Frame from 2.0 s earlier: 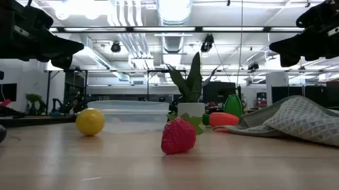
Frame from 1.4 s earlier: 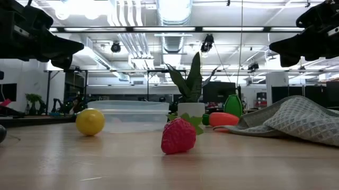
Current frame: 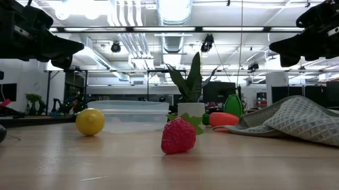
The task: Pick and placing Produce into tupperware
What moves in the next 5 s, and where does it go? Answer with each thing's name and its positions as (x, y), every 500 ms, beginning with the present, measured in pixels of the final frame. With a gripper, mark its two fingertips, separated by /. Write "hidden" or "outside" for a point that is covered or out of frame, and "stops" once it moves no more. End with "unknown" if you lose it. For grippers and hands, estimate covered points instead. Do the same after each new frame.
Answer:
robot's right gripper: (270, 48)/(270, 48) (270, 48)/(270, 48) (270, 48)/(270, 48) (270, 48)/(270, 48) (262, 61)/(260, 63) (236, 59)/(240, 62) (234, 87)/(241, 82) (231, 95)/(241, 92) (232, 102)/(242, 101) (221, 110)/(232, 109) (220, 118)/(231, 116)

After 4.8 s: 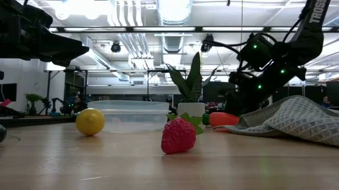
green toy vegetable: (233, 110) (233, 110) (233, 110) (208, 94) (183, 77) (157, 61) (144, 83) (134, 101) (134, 104) stops
robot's right gripper: (221, 120)/(233, 116) (221, 116)/(230, 114) (223, 116)/(229, 115) (217, 105)/(223, 105) (188, 61)/(193, 65) (146, 64)/(151, 67) (123, 89)/(129, 89) (123, 105)/(129, 105) stops

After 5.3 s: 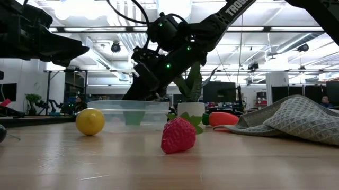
robot's right gripper: (122, 103)/(130, 104) (123, 77)/(131, 80) (160, 29)/(165, 34) (198, 52)/(202, 55) (210, 82)/(214, 83) (212, 103)/(218, 103) (210, 122)/(216, 119) (212, 125)/(218, 123) stops

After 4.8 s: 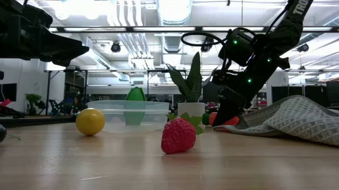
orange toy carrot: (221, 119) (221, 119) (221, 119) (211, 97) (195, 75) (167, 59) (150, 76) (148, 74) (145, 84) (142, 93) (143, 94)
robot's right gripper: (213, 126)/(219, 123) (215, 125)/(218, 124) (215, 125)/(217, 124) (210, 111)/(213, 111) (187, 72)/(189, 74) (162, 63)/(164, 65) (145, 80)/(145, 80) (146, 81)/(144, 80) (143, 82)/(142, 82) (138, 96)/(137, 94) (141, 102)/(139, 99)

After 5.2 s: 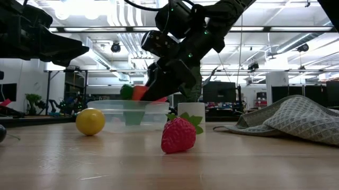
orange toy carrot: (143, 94) (141, 103) (140, 111) (138, 118) stops
robot's right gripper: (141, 102)/(139, 99) (141, 102)/(139, 99) (144, 83)/(142, 82) (159, 76)/(160, 74) (173, 86)/(180, 86) (183, 102)/(191, 100) (182, 113)/(192, 112) (186, 122)/(196, 121) (183, 125)/(193, 124) (185, 125)/(192, 124) (189, 125)/(190, 125)

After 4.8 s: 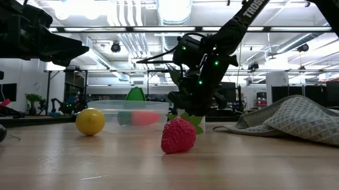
small yellow toy corn: hidden (190, 112) (183, 92) (167, 74) (156, 76) (151, 85) (148, 94) (145, 100) (145, 100) (144, 97) (140, 126)
robot's right gripper: (188, 125)/(190, 125) (189, 121)/(190, 121) (182, 98)/(182, 98) (159, 63)/(159, 63) (152, 81)/(152, 81) (151, 82)/(151, 82) (141, 99)/(141, 99) (144, 101)/(144, 100) (145, 102)/(144, 100) (144, 97)/(143, 96) (146, 92)/(145, 91)

